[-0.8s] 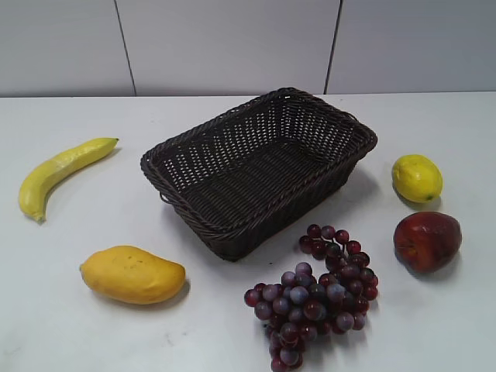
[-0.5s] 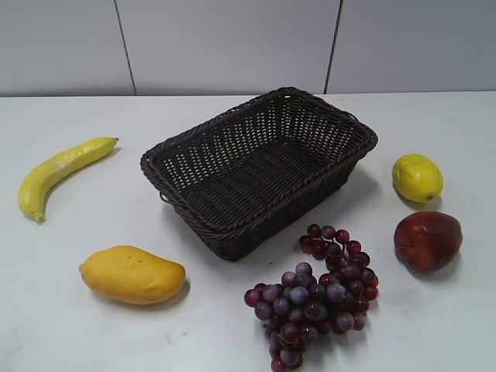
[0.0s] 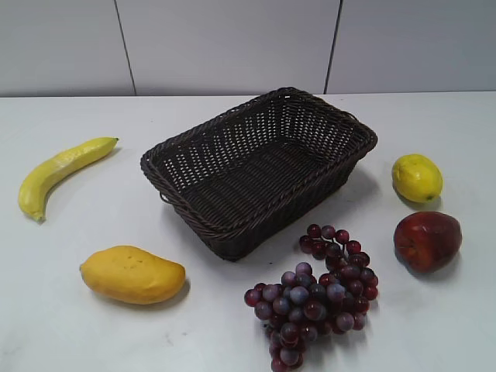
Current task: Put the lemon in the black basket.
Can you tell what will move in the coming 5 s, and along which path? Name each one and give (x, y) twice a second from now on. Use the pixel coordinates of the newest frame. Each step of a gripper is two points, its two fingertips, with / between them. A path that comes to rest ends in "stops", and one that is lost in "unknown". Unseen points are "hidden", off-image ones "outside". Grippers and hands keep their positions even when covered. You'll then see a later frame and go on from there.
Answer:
yellow lemon: (418, 178) (418, 178) (418, 178) (418, 178) (419, 179) (400, 169) (341, 143) (283, 116) (260, 171) (238, 181) (247, 177)
robot's right gripper: outside outside (492, 143)/outside (434, 133)/(476, 129) (406, 166)/(443, 163) (402, 173)/(435, 170) (345, 71)/(378, 63) (261, 115)/(291, 105) (268, 125)/(302, 114) (362, 8)/(403, 2) outside

